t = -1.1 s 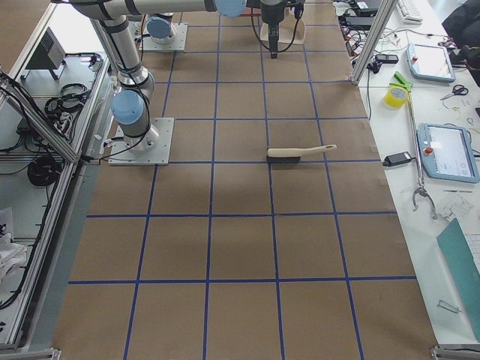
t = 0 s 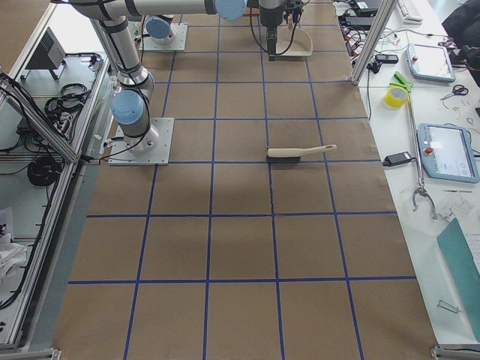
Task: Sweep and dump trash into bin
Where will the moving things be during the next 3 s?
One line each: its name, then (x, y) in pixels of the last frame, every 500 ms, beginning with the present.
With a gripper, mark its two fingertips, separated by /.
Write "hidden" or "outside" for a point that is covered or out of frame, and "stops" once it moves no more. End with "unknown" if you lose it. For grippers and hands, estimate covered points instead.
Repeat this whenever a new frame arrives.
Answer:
robot's left gripper: (286, 25)/(291, 25) (286, 26)/(291, 26) (285, 27)/(291, 26) (281, 24)/(293, 23) (281, 8)/(296, 10) outside outside

